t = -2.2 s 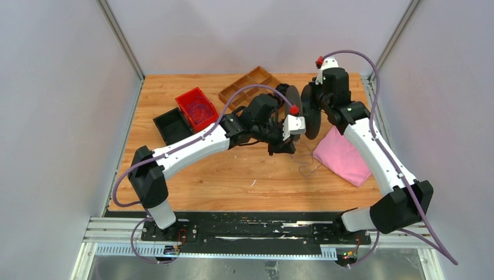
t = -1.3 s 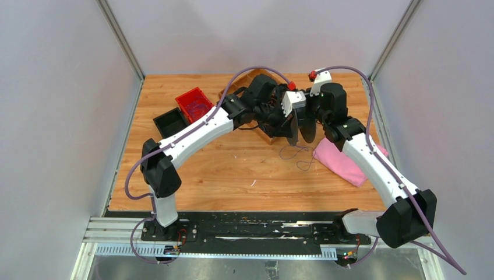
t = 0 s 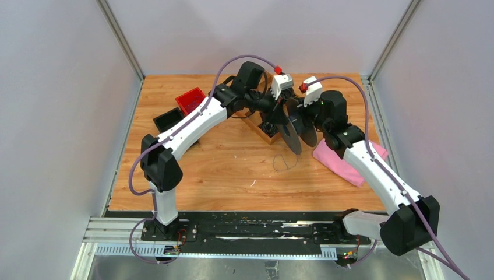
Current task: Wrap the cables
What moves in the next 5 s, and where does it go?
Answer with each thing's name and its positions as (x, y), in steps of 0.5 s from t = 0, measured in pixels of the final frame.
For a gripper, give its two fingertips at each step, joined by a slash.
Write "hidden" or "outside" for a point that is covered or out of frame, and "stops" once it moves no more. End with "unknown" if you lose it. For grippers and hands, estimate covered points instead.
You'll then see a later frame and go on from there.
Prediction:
dark grey spool: (297, 127) (297, 130) (297, 131) (295, 128) (294, 127) (289, 122) (290, 119) (292, 111) (295, 107) (296, 102) (299, 99)
thin blue cable: (286, 151) (280, 148) (275, 144) (273, 133) (267, 125) (259, 121) (250, 122) (256, 120) (259, 120) (260, 123) (265, 132)
robot's left gripper: (288, 122)/(288, 122) (281, 120)/(282, 121) (275, 124)/(277, 126) (272, 122)/(272, 123) (266, 117)/(266, 117) (258, 110)/(258, 110) (251, 106)/(252, 107) (250, 109)/(251, 110) (251, 115)/(252, 116) (254, 122)/(254, 122) (260, 132)/(260, 132)
robot's right gripper: (299, 110)/(300, 110) (297, 113)/(298, 112) (296, 112)/(297, 112) (298, 111)/(298, 110) (298, 110)/(299, 110) (295, 106)/(296, 106) (297, 104)/(298, 103) (301, 95)/(301, 94) (304, 89)/(305, 89) (307, 85)/(307, 85) (311, 81)/(312, 81)

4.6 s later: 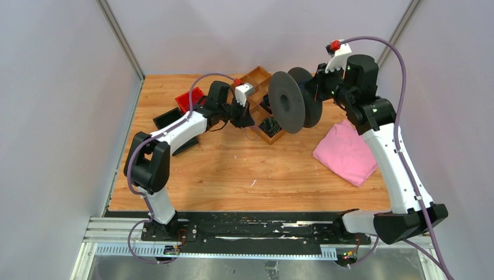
dark grey spool: (296, 101) (300, 99) (303, 99) (303, 102) (302, 106) (302, 110) (302, 111) (303, 112) (304, 116) (303, 119) (303, 121)
thin blue cable: (260, 124) (267, 134) (273, 143) (280, 152) (287, 151) (292, 145) (295, 140) (298, 136) (300, 128) (303, 121) (303, 120)
robot's left gripper: (254, 123)/(254, 123) (264, 134)/(264, 134) (275, 141)/(275, 141) (284, 152)/(284, 152) (293, 149)/(294, 149) (298, 141)/(298, 142) (300, 136)/(301, 137) (301, 129)/(302, 130) (300, 120)/(301, 121) (298, 114)/(298, 114) (292, 110)/(293, 112)
robot's right gripper: (306, 84)/(307, 83) (313, 81)/(314, 81) (316, 81)/(317, 81) (315, 86)/(316, 86) (313, 92)/(314, 92) (313, 97)/(313, 97) (313, 98)/(314, 98) (314, 97)/(315, 97) (313, 101)/(314, 101) (311, 104)/(312, 104) (309, 106)/(310, 106)

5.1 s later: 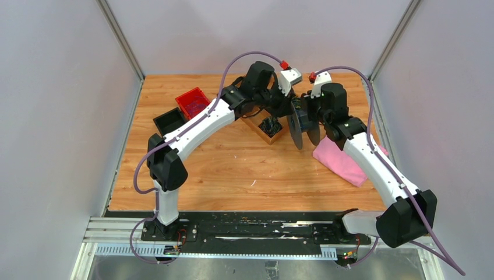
thin blue cable: (303, 120) (301, 120) (298, 119) (293, 115) (290, 114) (292, 114) (292, 116) (293, 117) (293, 118) (291, 118) (288, 117)
robot's left gripper: (291, 110)/(293, 112) (284, 113)/(285, 115) (278, 107)/(278, 107) (272, 102)/(272, 102) (266, 100)/(267, 101) (261, 102)/(262, 102) (259, 114)/(264, 119) (268, 114)/(273, 116) (273, 121)/(277, 120) (275, 121)/(275, 121) (254, 113)/(254, 113)

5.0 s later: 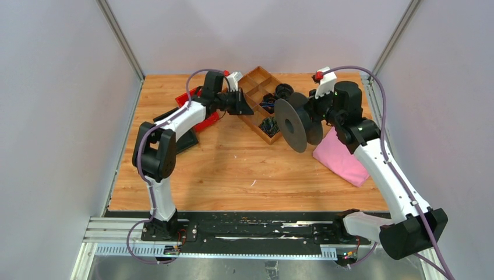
dark grey spool: (299, 122) (300, 112) (301, 106) (304, 105) (307, 104) (309, 104) (311, 106) (310, 112) (308, 117) (306, 121) (304, 125)
thin blue cable: (288, 117) (283, 113) (275, 120) (274, 133) (277, 145) (288, 151) (301, 147) (304, 134) (306, 125) (305, 125) (303, 128)
robot's left gripper: (254, 113)/(254, 113) (245, 114)/(245, 114) (247, 124)/(247, 124) (259, 138)/(259, 138) (266, 146)/(266, 146) (286, 156)/(286, 156) (308, 151)/(308, 151) (314, 144)/(314, 144) (309, 124)/(309, 124) (305, 119)/(305, 119) (296, 116)/(297, 117)
robot's right gripper: (305, 105)/(306, 105) (309, 94)/(310, 94) (311, 88)/(312, 88) (318, 86)/(319, 86) (319, 87)/(320, 87) (322, 86)/(323, 86) (323, 90)/(324, 90) (323, 97)/(324, 97) (318, 100)/(318, 100) (311, 103)/(312, 103) (309, 108)/(309, 108)

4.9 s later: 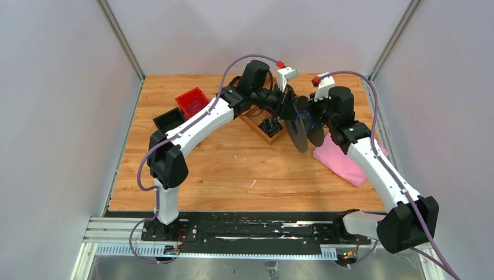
dark grey spool: (304, 125) (304, 123) (307, 108) (307, 102) (305, 103) (304, 104) (310, 100) (318, 96) (318, 106) (317, 113) (316, 118)
thin blue cable: (303, 126) (300, 138) (302, 124) (304, 118) (305, 120) (305, 120) (309, 122) (315, 124) (316, 130) (314, 131) (311, 129)
robot's left gripper: (299, 117)/(299, 118) (287, 120)/(288, 122) (266, 126)/(274, 136) (272, 123)/(280, 134) (284, 126)/(291, 135) (299, 130)/(302, 134) (297, 139)/(297, 139) (302, 152)/(302, 152) (309, 154)/(309, 154) (313, 139)/(313, 139) (304, 132)/(304, 132)
robot's right gripper: (309, 107)/(309, 107) (311, 108)/(311, 108) (315, 92)/(316, 91) (317, 82)/(318, 82) (315, 85)/(316, 85) (315, 84)/(316, 84) (318, 84)/(319, 84) (331, 79)/(332, 79) (330, 91)/(331, 91) (324, 99)/(325, 99) (324, 103)/(325, 103)

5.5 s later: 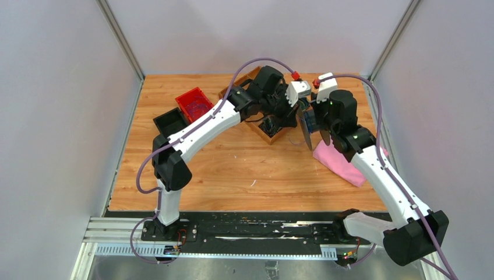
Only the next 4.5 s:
dark grey spool: (314, 122) (309, 127) (305, 129) (302, 129) (302, 128) (301, 126) stops
robot's left gripper: (296, 124)/(296, 124) (289, 112)/(289, 113) (282, 110)/(282, 111) (274, 110)/(274, 111) (270, 116)/(271, 117) (270, 118)/(271, 119) (273, 118)/(273, 118) stops
robot's right gripper: (319, 105)/(320, 105) (313, 109)/(314, 109) (309, 113)/(310, 112) (308, 112)/(309, 111) (308, 112)/(309, 112) (308, 110)/(309, 110) stops

